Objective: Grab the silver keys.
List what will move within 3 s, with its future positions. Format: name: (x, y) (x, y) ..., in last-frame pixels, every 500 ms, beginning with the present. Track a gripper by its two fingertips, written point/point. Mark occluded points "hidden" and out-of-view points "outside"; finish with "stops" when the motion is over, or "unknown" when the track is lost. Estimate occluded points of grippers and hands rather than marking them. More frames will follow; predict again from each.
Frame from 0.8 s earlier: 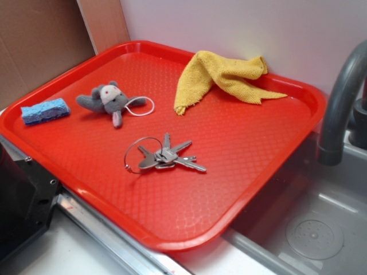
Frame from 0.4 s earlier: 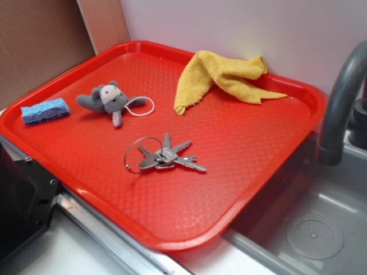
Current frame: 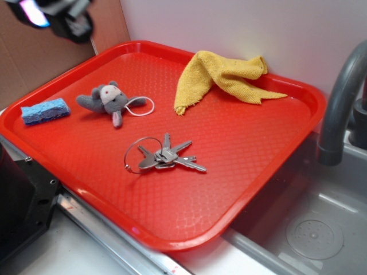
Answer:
silver keys on a wire ring: (164, 157) (164, 157) (164, 157) (164, 157) (140, 137) (103, 101) (65, 52)
robot's right gripper: (55, 34)/(86, 45) (108, 105)/(139, 120) (124, 144)/(156, 162) (140, 158)/(164, 174) (141, 157)/(150, 164) (100, 75)/(108, 81) (52, 10)/(61, 12)

